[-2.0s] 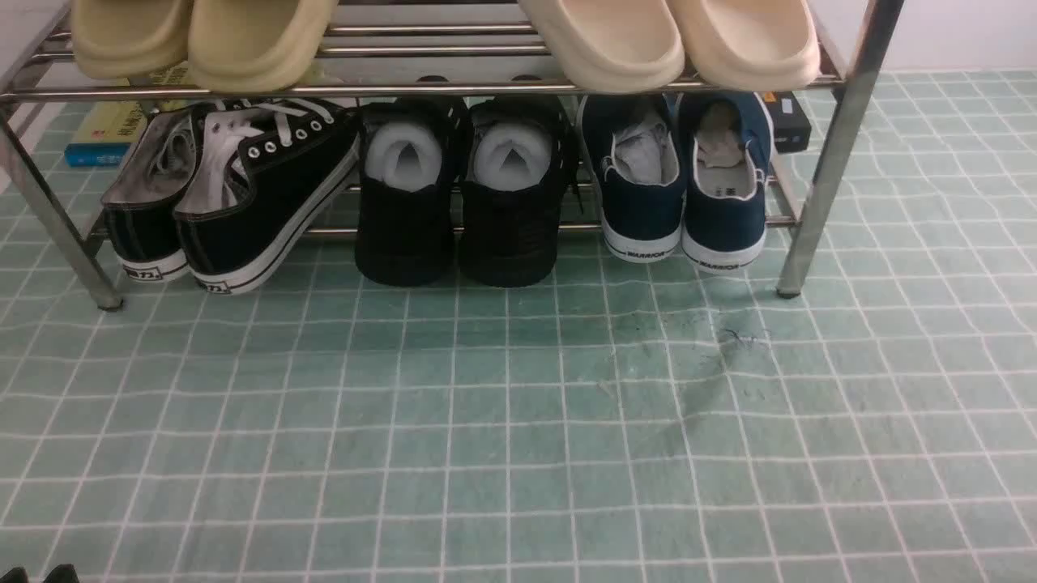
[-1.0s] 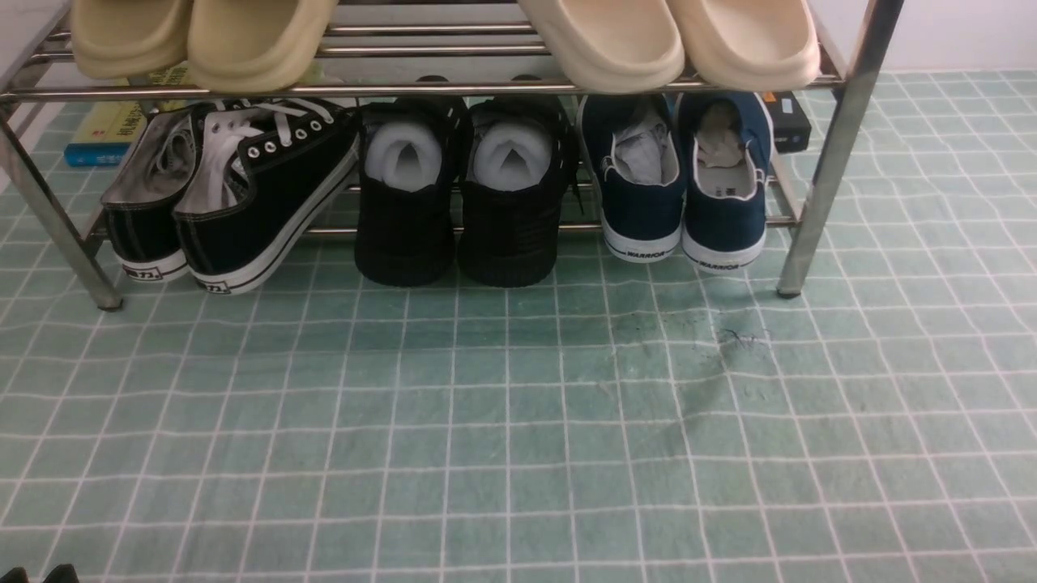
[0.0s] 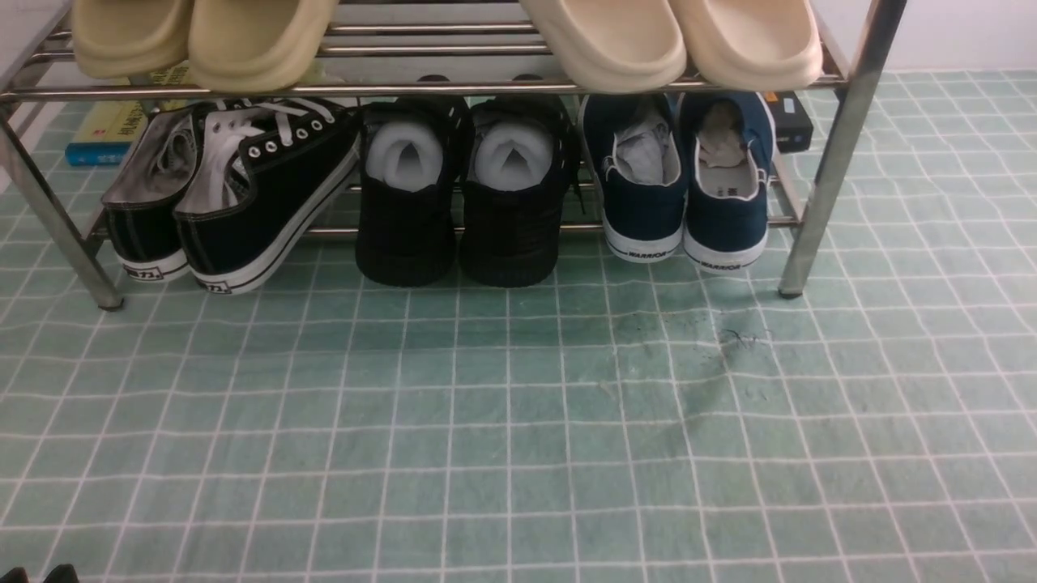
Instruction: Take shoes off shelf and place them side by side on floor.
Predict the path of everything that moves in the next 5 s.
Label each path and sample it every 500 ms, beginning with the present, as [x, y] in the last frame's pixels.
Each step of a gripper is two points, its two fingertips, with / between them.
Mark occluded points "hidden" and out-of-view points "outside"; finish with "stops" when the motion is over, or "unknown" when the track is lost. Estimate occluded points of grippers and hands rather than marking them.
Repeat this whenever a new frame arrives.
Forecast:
navy slip-on shoe: [724, 178] [724, 178] [724, 178] [724, 178] [724, 178] [725, 178] [737, 183] stops
black knit sneaker: [517, 185] [517, 185] [517, 185] [517, 185] [517, 185] [516, 186] [504, 193] [500, 200] stops
robot's right gripper: outside outside [762, 344]/[768, 342] [602, 193]/[650, 174] [586, 193]/[633, 166] [608, 183]/[614, 179] [630, 169]/[636, 166] [635, 152]/[642, 149] [627, 154]/[634, 150] [649, 151]/[655, 148] [666, 116]/[673, 113]

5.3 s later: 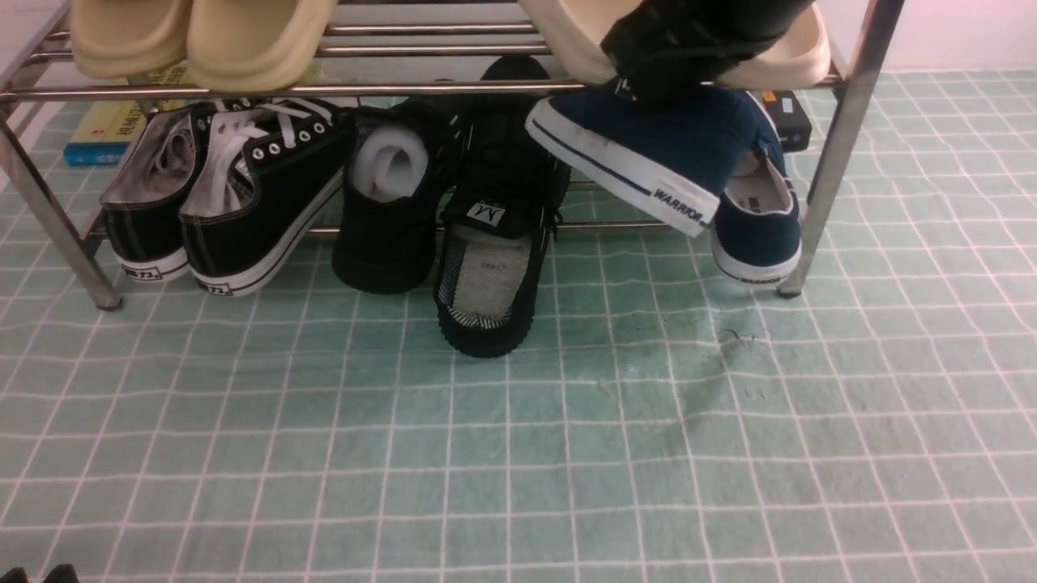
navy slip-on shoe: [645, 157] [668, 397] [655, 394] [632, 409] [609, 424] [587, 439] stops
navy slip-on shoe: [744, 186] [744, 186] [744, 186] [744, 186] [744, 186] [744, 186] [744, 186] [744, 186] [744, 186] [747, 188] [779, 206]
robot's right gripper: [647, 82]/[654, 78] [667, 312]/[675, 306] [627, 365]/[636, 359] [599, 356]/[607, 350] [560, 431]/[568, 425] [511, 375]/[567, 342] [721, 197]/[723, 197] [714, 205]/[759, 189] [702, 193]/[730, 180] [721, 186]/[727, 184] [785, 171]/[791, 168]

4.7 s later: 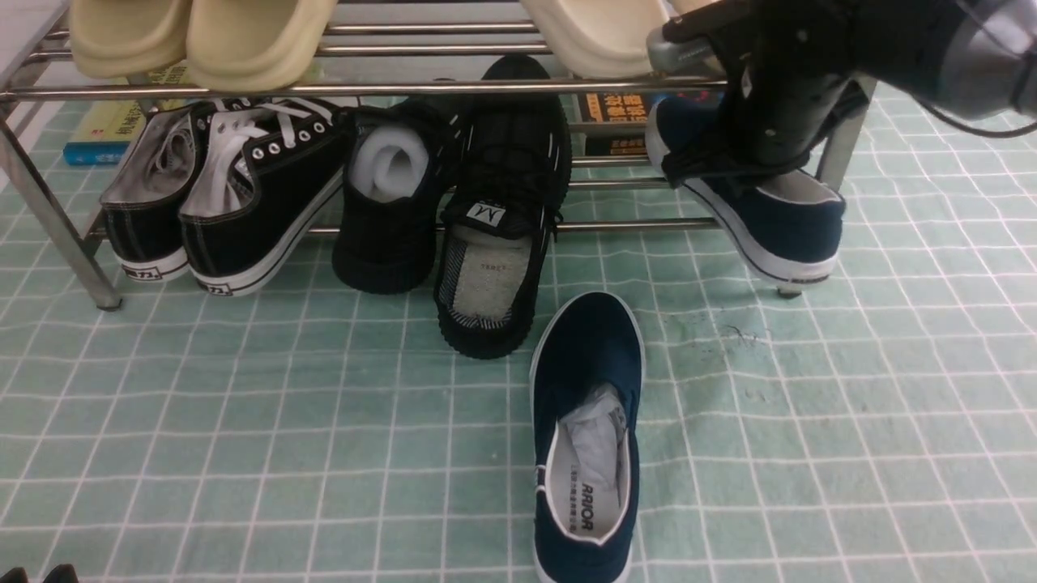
navy slip-on shoe: [749, 189] [799, 217] [846, 392] [797, 400] [749, 408] [709, 416] [703, 421] [697, 427] stops
robot's left gripper: outside outside outside outside outside outside outside outside outside outside/[124, 571] [92, 566]/[98, 546]
robot's right gripper: [742, 179]/[748, 177] [804, 160]/[811, 158] [829, 332]/[837, 330] [733, 334]/[740, 331] [726, 360]/[733, 358] [655, 411]/[663, 410] [648, 428]/[703, 408] [767, 326]/[768, 325] [911, 411]/[911, 410] [883, 397]/[884, 397] [890, 391]/[891, 390]

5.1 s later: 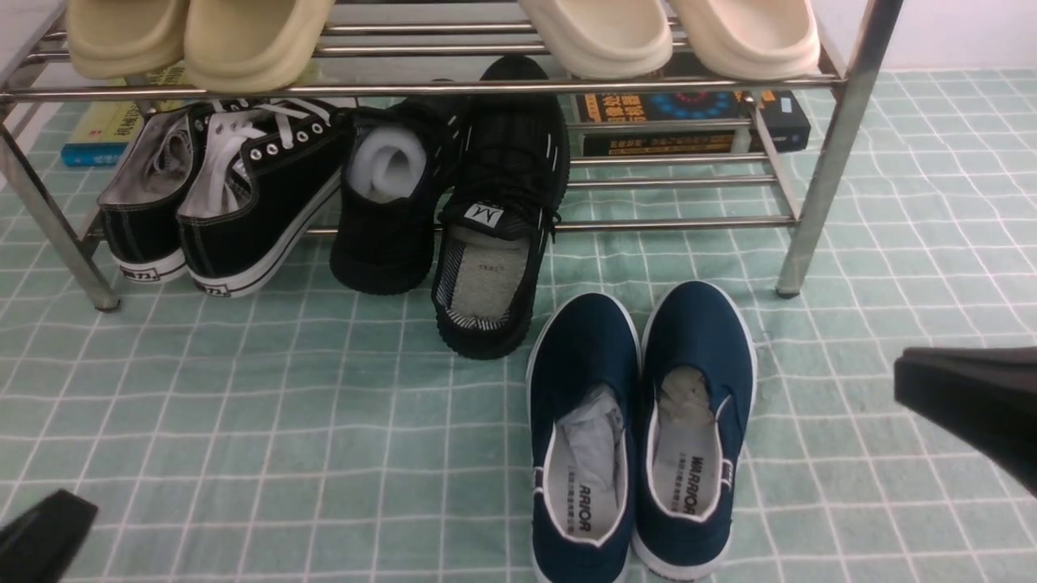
black knit sneaker: [395, 191] [395, 191] [395, 191] [395, 191] [395, 191] [400, 203] [347, 210] [257, 274] [272, 396] [289, 457] [298, 458]
robot's left gripper: [67, 538]/[73, 524] [87, 414]/[88, 414] [260, 220]/[313, 207] [314, 193]/[366, 179] [349, 173]/[373, 164] [357, 188]/[359, 187] [327, 147]/[329, 146] [217, 162]/[219, 161] [243, 350]/[246, 348] [237, 464]/[240, 462] [222, 494]/[255, 478]
robot's right gripper: [899, 381]/[901, 380] [950, 385]/[952, 382] [952, 390]/[955, 387] [952, 391]/[956, 386] [952, 390]/[958, 384] [952, 390]/[957, 384] [951, 390]/[958, 384] [951, 386]/[959, 378] [948, 379]/[958, 369] [962, 404]/[972, 395] [1019, 500]/[1035, 488]

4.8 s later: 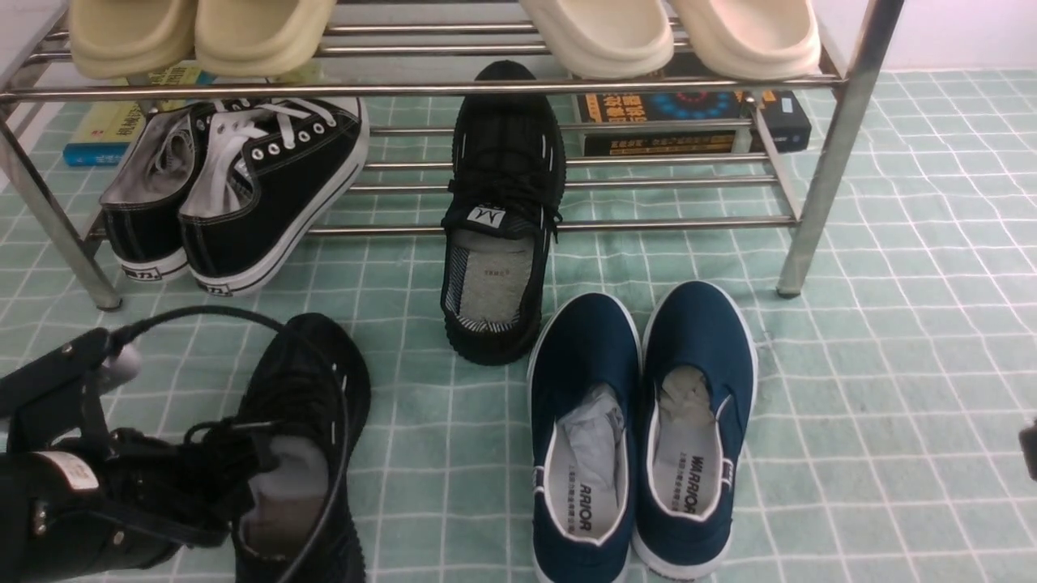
black knit sneaker: [502, 214] [502, 214] [502, 214] [502, 214] [502, 215] [484, 277] [461, 355] [447, 418] [445, 425] stops
robot's left gripper: [231, 499]/[243, 493] [123, 383]/[156, 376] outside [30, 426]/[32, 425] [16, 430]/[21, 428] [4, 438]/[11, 436] outside outside outside outside/[9, 438] [0, 441]/[16, 436]
robot's right gripper: [1032, 451]/outside [800, 551]/[834, 517] [475, 399]/[521, 373] [411, 298]/[456, 284] [437, 290]/[464, 283] [443, 328]/[445, 327] [401, 396]/[404, 395] [400, 471]/[406, 469] [323, 470]/[400, 440] [456, 329]/[500, 309] [939, 337]/[939, 337]

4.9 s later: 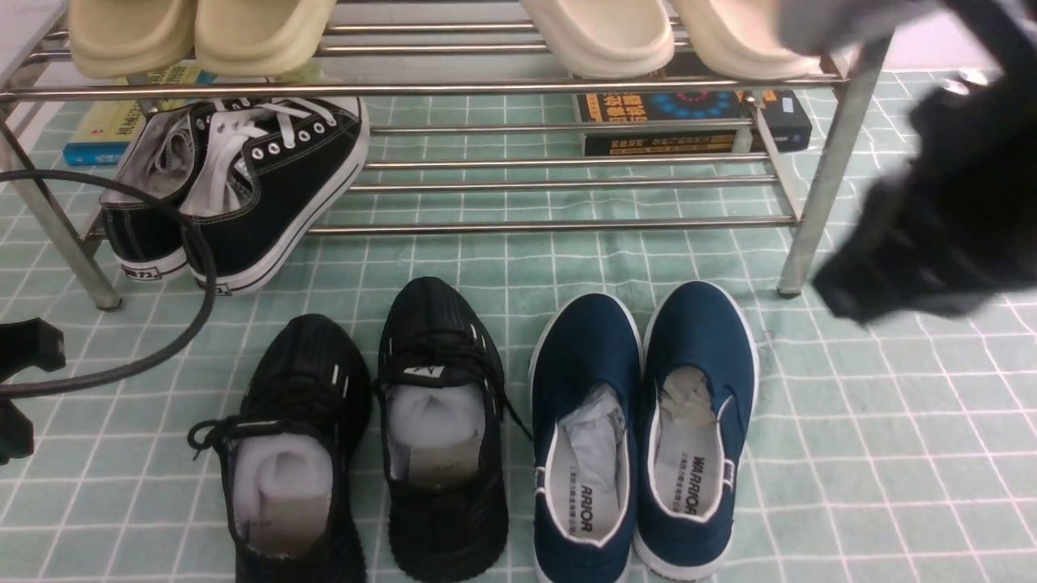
robot's left gripper: outside/[15, 438] [4, 428]/[20, 423] outside/[13, 425] outside/[17, 417] outside/[19, 415] [20, 417]/[44, 410] [196, 440]/[214, 442] [107, 478]/[107, 478] [43, 419]/[43, 419] [48, 469]/[51, 469] outside
robot's right gripper: [815, 286]/[816, 286] [1000, 419]/[1000, 419] [989, 439]/[989, 438] [989, 439]/[990, 437] outside outside outside outside stops

